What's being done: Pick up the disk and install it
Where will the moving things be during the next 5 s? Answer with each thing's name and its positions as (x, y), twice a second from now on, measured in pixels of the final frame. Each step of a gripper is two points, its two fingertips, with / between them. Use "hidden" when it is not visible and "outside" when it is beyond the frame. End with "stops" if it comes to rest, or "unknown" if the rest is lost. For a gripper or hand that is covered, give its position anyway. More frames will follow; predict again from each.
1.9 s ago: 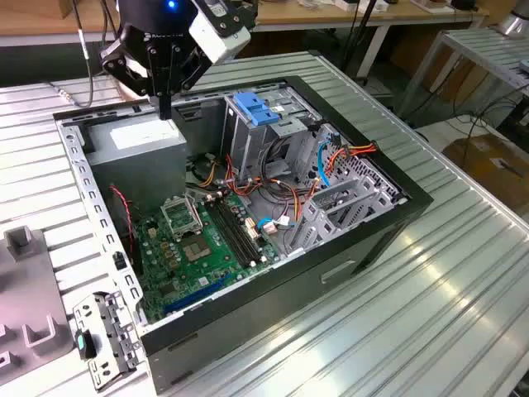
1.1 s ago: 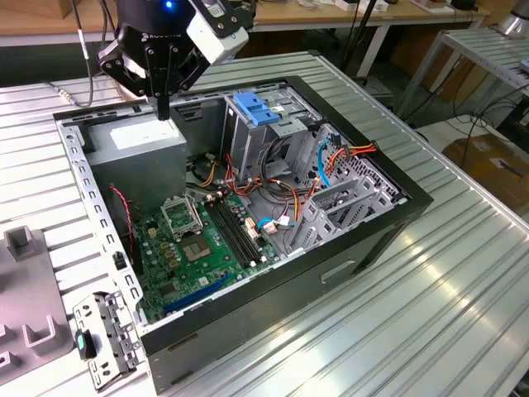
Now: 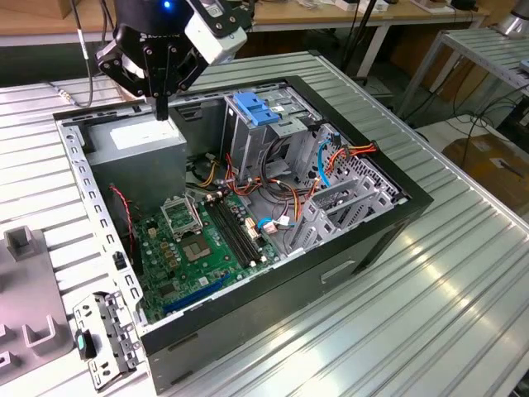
gripper: (164, 119)/(164, 119) (161, 120)/(161, 120) (155, 121)/(154, 122) (148, 123)/(147, 123) (147, 123)/(146, 123) (147, 123)/(146, 123) (147, 123)/(146, 123) (143, 124)/(142, 124) (138, 125)/(138, 125) (133, 126)/(133, 126) (128, 127)/(128, 127)

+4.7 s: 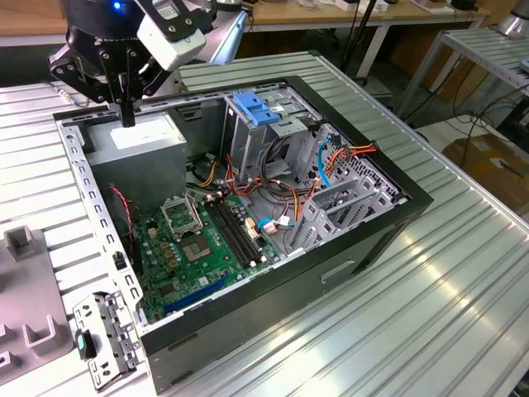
gripper: (131, 127)/(131, 127) (128, 127)/(127, 127) (127, 127)/(126, 128) (127, 128)/(126, 128) (125, 128)/(125, 128) (117, 130)/(117, 130) (111, 131)/(111, 131) (104, 132)/(104, 132) (97, 134)/(97, 134) (88, 136)/(88, 136) (82, 137)/(82, 137)

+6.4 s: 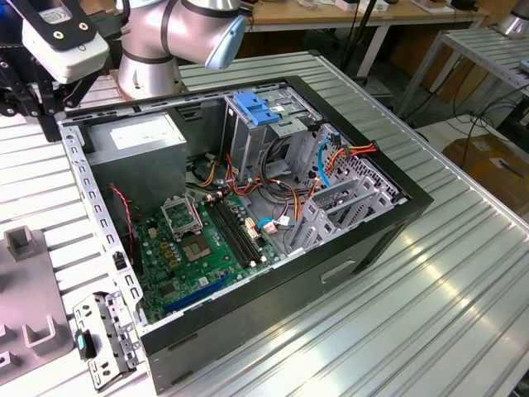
gripper: (59, 142)/(58, 142) (49, 142)/(49, 142) (48, 142)/(47, 142) (45, 143)/(45, 143) (43, 143)/(42, 144) (39, 144)/(39, 144) (35, 145)/(35, 145) (30, 146)/(30, 146) (25, 147)/(24, 147) (19, 148)/(19, 148) (12, 150)/(12, 150)

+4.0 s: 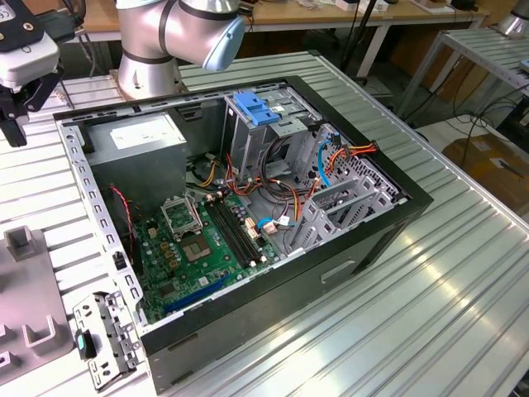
gripper: (25, 147)/(24, 147) (19, 148)/(19, 148) (12, 150)/(12, 150) (7, 150)/(6, 151) (2, 151)/(1, 151) outside outside outside outside outside outside

